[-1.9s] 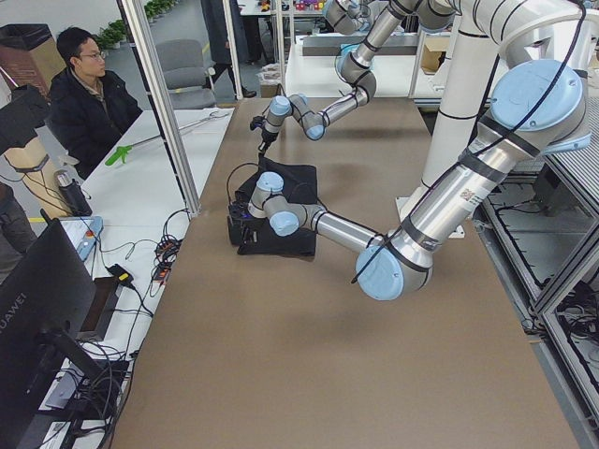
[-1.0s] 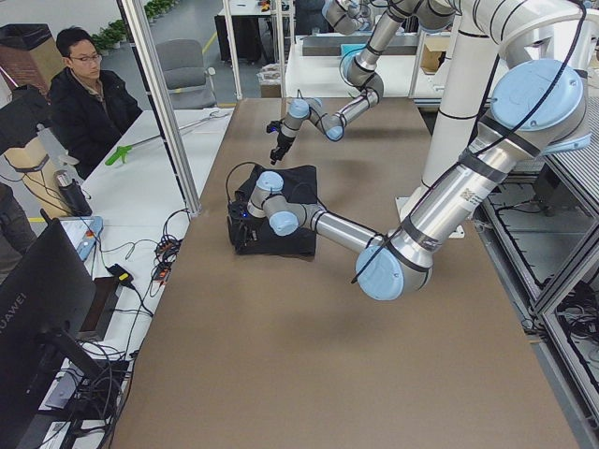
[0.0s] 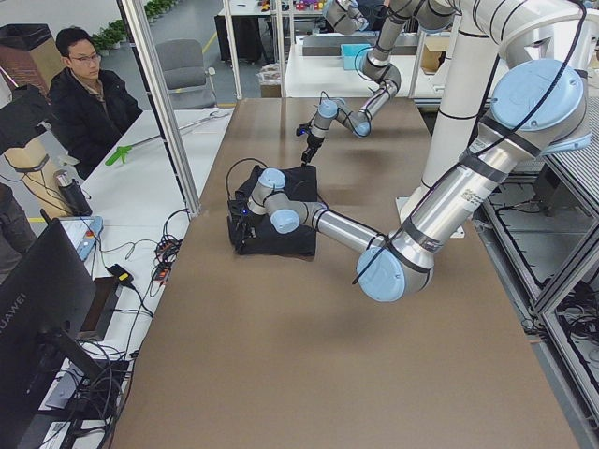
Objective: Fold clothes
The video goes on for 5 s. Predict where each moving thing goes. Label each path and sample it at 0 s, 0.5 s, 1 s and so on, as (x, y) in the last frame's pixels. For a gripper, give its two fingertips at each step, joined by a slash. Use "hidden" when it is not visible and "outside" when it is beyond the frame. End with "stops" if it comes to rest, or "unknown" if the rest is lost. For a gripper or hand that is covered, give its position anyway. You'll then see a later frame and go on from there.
black t-shirt: (276, 212) (276, 212) (281, 211) (285, 210) (289, 209) (308, 208) (327, 207) (332, 205) stops
left gripper: (239, 250)/(254, 237) (239, 249)/(254, 236) (244, 241)/(258, 230) (250, 232)/(263, 224) (255, 223)/(267, 217) (256, 192)/(267, 191) (257, 162)/(266, 166) (257, 165)/(266, 169) (258, 160)/(267, 164) (258, 149)/(266, 154) (251, 141)/(261, 147)
right gripper: (302, 165)/(306, 166) (310, 166)/(314, 167) (322, 165)/(326, 166) (334, 163)/(337, 164) (346, 162)/(348, 162) (369, 166)/(372, 166) (393, 171)/(396, 171) (383, 171)/(387, 171) (362, 163)/(367, 163) (339, 152)/(344, 153) (334, 150)/(339, 151)

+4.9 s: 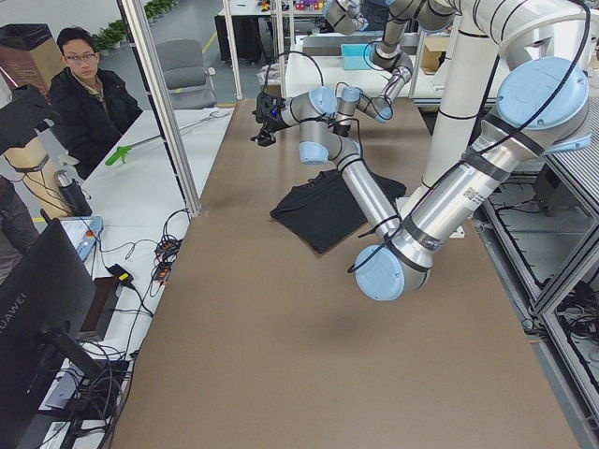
left gripper: (251, 139)/(260, 145) (252, 148)/(262, 154) (254, 157)/(263, 162) (255, 167)/(265, 171) (262, 179)/(271, 183) (275, 199)/(283, 203) (294, 228)/(302, 232) (305, 242)/(313, 245) (310, 245)/(317, 248) (315, 247)/(321, 250) (308, 246)/(313, 248)
right gripper: (334, 151)/(340, 152) (333, 150)/(339, 151) (332, 149)/(337, 151) (331, 149)/(336, 151) (339, 157)/(345, 159) (343, 160)/(351, 163) (342, 157)/(352, 162) stops

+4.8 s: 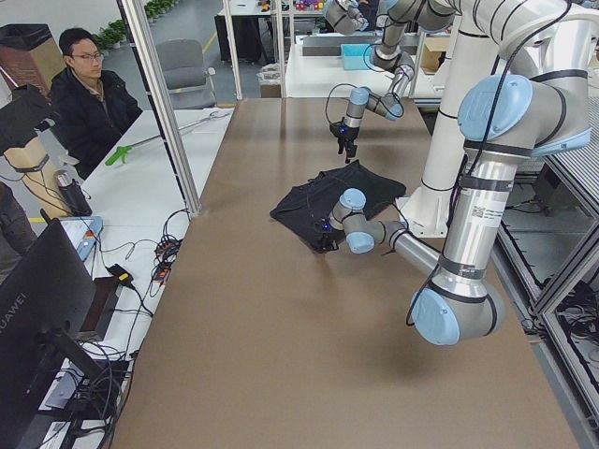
black t-shirt: (334, 205) (328, 206) (321, 207) (308, 208) (295, 210) (294, 210) (294, 210) (294, 210) (296, 210) (301, 208) (306, 205)
left gripper: (317, 249)/(323, 252) (298, 243)/(302, 245) (279, 237)/(282, 238) (256, 220)/(259, 220) (233, 201)/(236, 201) (233, 208)/(239, 207) (234, 213)/(241, 211) (235, 216)/(243, 212) (235, 218)/(244, 213) stops
right gripper: (340, 153)/(348, 163) (340, 153)/(348, 163) (341, 153)/(347, 164) (340, 154)/(347, 164) (340, 154)/(346, 165) (340, 170)/(344, 181) (342, 182)/(346, 191) (346, 190)/(350, 196) (350, 192)/(355, 197) (356, 187)/(360, 189) (361, 181)/(365, 182)

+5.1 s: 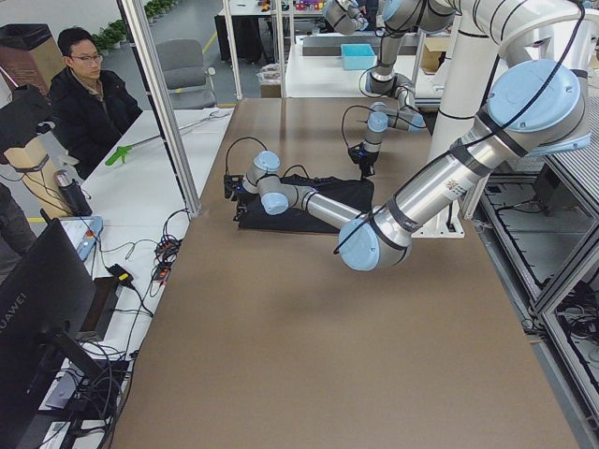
right gripper: (362, 180)/(366, 181) (356, 181)/(360, 182) (350, 183)/(355, 184) (344, 185)/(350, 186) (340, 184)/(345, 185) (337, 182)/(341, 183) (333, 180)/(337, 181) (328, 185)/(332, 186) (326, 187)/(330, 187) (328, 181)/(332, 181) (325, 176)/(329, 176)

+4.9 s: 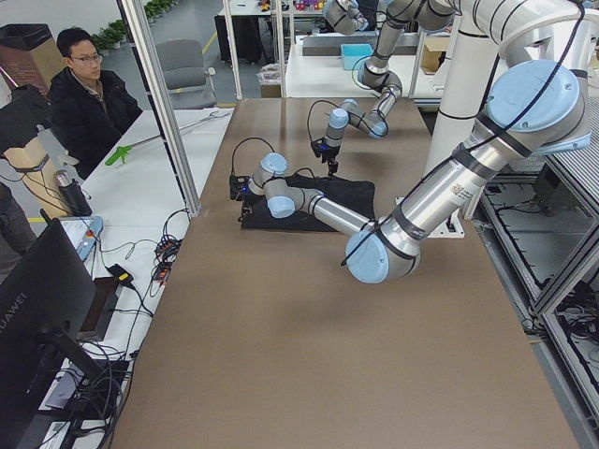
left gripper: (239, 221)/(249, 216) (239, 221)/(249, 216) (239, 221)/(249, 216) (239, 221)/(249, 216) (239, 221)/(250, 216) (240, 221)/(251, 216) (245, 224)/(257, 218) (248, 224)/(259, 218) (266, 226)/(276, 223) (286, 229)/(295, 230) (326, 231)/(334, 234)
right gripper: (329, 176)/(333, 176) (310, 176)/(314, 177) (293, 177)/(298, 178) (308, 179)/(314, 179) (322, 181)/(330, 180) (338, 183)/(346, 182) (356, 188)/(366, 186) (359, 190)/(369, 188) (361, 186)/(369, 185) (362, 181)/(368, 181) (363, 178)/(367, 179)

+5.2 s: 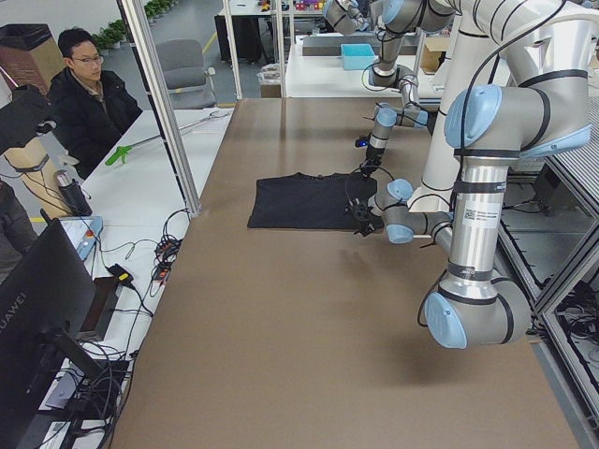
black t-shirt: (316, 202) (316, 202) (316, 202) (313, 201) (306, 199) (298, 197) (292, 197) (287, 198) (282, 200) stops
left gripper: (356, 233)/(364, 236) (365, 230)/(371, 232) (374, 227)/(378, 229) (371, 220)/(374, 222) (346, 208)/(349, 209) (322, 196)/(325, 197) (299, 195)/(303, 196) (278, 206)/(283, 206) (256, 217)/(262, 216) (237, 232)/(243, 232) (218, 259)/(225, 260)
right gripper: (363, 177)/(367, 178) (363, 177)/(367, 178) (363, 177)/(367, 178) (355, 174)/(359, 175) (334, 167)/(338, 168) (313, 160)/(317, 161) (294, 158)/(299, 159) (277, 162)/(282, 162) (260, 166)/(266, 165) (254, 156)/(259, 156) (258, 134)/(261, 135)

